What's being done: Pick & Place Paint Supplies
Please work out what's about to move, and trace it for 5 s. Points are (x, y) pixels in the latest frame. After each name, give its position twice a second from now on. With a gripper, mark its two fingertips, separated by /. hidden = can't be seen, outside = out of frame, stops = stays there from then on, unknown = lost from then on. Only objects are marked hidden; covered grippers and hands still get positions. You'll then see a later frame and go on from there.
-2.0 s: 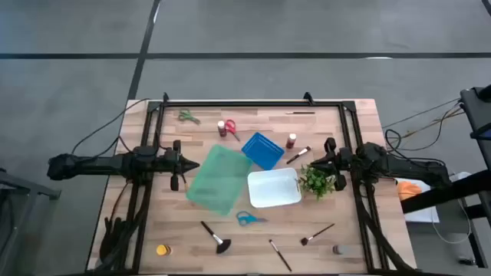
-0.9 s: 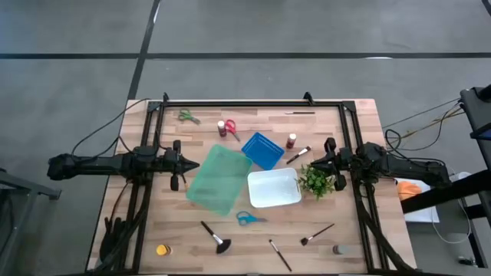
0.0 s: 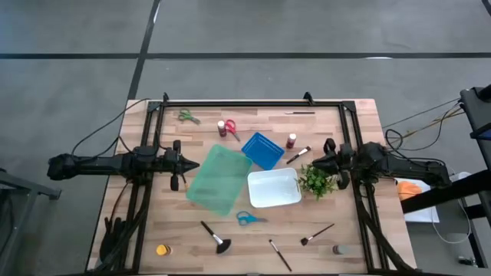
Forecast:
robot's left gripper: (199, 166)/(199, 166) (199, 166)/(199, 166) (199, 166)/(199, 166) (200, 164)/(200, 165) (185, 139)/(185, 139) (106, 108)/(103, 115) (169, 93)/(169, 107) (170, 85)/(174, 98) (168, 68)/(173, 84) (171, 58)/(179, 73) (185, 68)/(192, 82)
robot's right gripper: (312, 164)/(312, 163) (317, 134)/(317, 134) (330, 123)/(329, 123) (346, 126)/(345, 126) (345, 112)/(344, 111) (346, 96)/(345, 95) (326, 104)/(326, 102) (308, 121)/(311, 111) (303, 105)/(308, 93) (293, 116)/(297, 104) (295, 137)/(297, 126)

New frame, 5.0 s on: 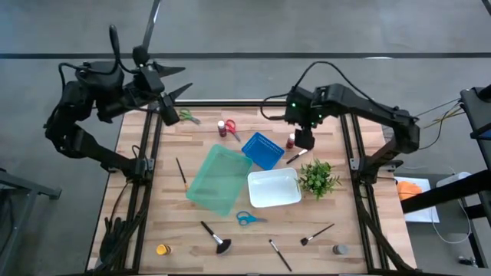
red paint bottle with white cap: (291, 141) (291, 141) (291, 141) (291, 141) (291, 141) (291, 141) (288, 136) (266, 140) (261, 141) stops
robot's left gripper: (185, 68)/(192, 82) (189, 70)/(196, 84) (189, 71)/(196, 85) (189, 72)/(196, 86) (189, 73)/(196, 87) (189, 73)/(196, 87) (189, 74)/(196, 87) (189, 75)/(196, 89) (189, 80)/(195, 93) stops
robot's right gripper: (295, 137)/(297, 126) (298, 145)/(296, 134) (290, 141)/(289, 131) (291, 144)/(289, 134) (292, 145)/(291, 135) (290, 141)/(290, 134) (287, 135)/(287, 130) (266, 139)/(266, 134) (257, 140)/(257, 136) (257, 142)/(257, 137) (260, 147)/(259, 139)

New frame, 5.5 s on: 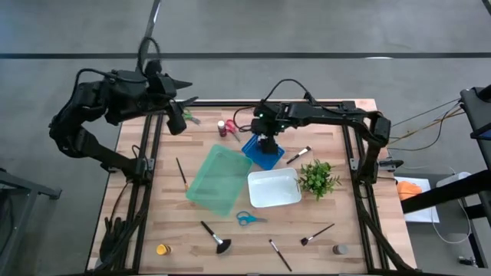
dark red paint bottle with white cap: (222, 129) (222, 129) (222, 129) (222, 129) (222, 129) (223, 128) (235, 133) hidden hidden hidden hidden
robot's left gripper: (193, 85)/(198, 98) (217, 113)/(219, 124) (220, 122)/(222, 131) (225, 119)/(226, 128) (222, 122)/(223, 130) (221, 124)/(222, 128) (237, 122)/(237, 128) (248, 139)/(248, 145) (252, 145)/(253, 150) stops
robot's right gripper: (258, 142)/(258, 130) (267, 120)/(269, 107) (280, 110)/(284, 97) (281, 111)/(285, 98) (281, 112)/(285, 98) stops

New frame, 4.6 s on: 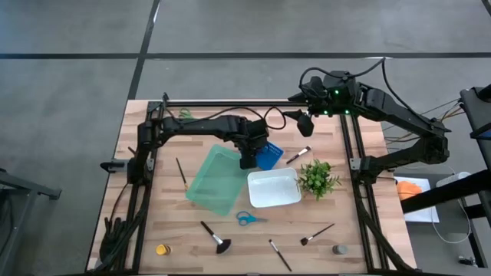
robot's left gripper: (252, 147)/(252, 153) (252, 144)/(253, 154) (252, 131)/(254, 144) (214, 163)/(213, 174) (172, 214)/(170, 225) (158, 245)/(154, 258) (167, 244)/(163, 257) (167, 246)/(161, 259) (166, 244)/(160, 257) (164, 246)/(161, 254) (173, 211)/(173, 220)

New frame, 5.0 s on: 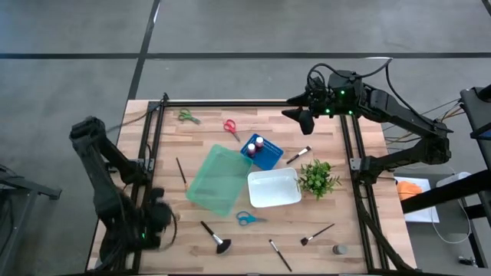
yellow paint bottle: hidden hidden (233, 106) (238, 107) (243, 108) (249, 109) (250, 109) (266, 119) hidden hidden hidden
robot's left gripper: (173, 211)/(173, 220) (195, 136)/(198, 140) (220, 109)/(217, 106) (240, 111)/(235, 108) (240, 111)/(236, 108) (242, 112)/(237, 109) (243, 115)/(233, 114) (234, 124)/(218, 135) (214, 82)/(219, 96) (204, 88)/(208, 93) (193, 90)/(198, 95)
robot's right gripper: (281, 112)/(286, 102) (274, 107)/(277, 94) (264, 103)/(266, 87) (259, 112)/(259, 96) (259, 111)/(259, 96) (260, 109)/(259, 103) (260, 110)/(260, 103) (268, 116)/(269, 111) (291, 141)/(293, 137) (276, 147)/(279, 143) (268, 152)/(271, 149)

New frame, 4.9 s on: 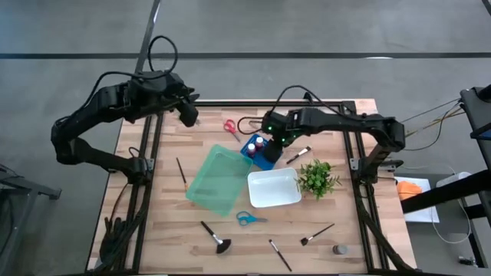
robot's left gripper: (194, 90)/(199, 95) (193, 90)/(198, 95) (192, 90)/(197, 96) (192, 91)/(197, 96) (192, 91)/(197, 96) (192, 91)/(196, 97) (191, 92)/(196, 98) (192, 94)/(197, 99) (205, 107)/(207, 113) (211, 102)/(212, 109) (211, 101)/(213, 108)
robot's right gripper: (269, 149)/(272, 146) (266, 155)/(269, 152) (263, 157)/(266, 154) (261, 156)/(264, 152) (263, 157)/(266, 153) (262, 157)/(265, 153) (259, 160)/(267, 150) (259, 156)/(268, 146) (289, 181)/(290, 169) (338, 240)/(336, 225) (335, 263)/(336, 245)

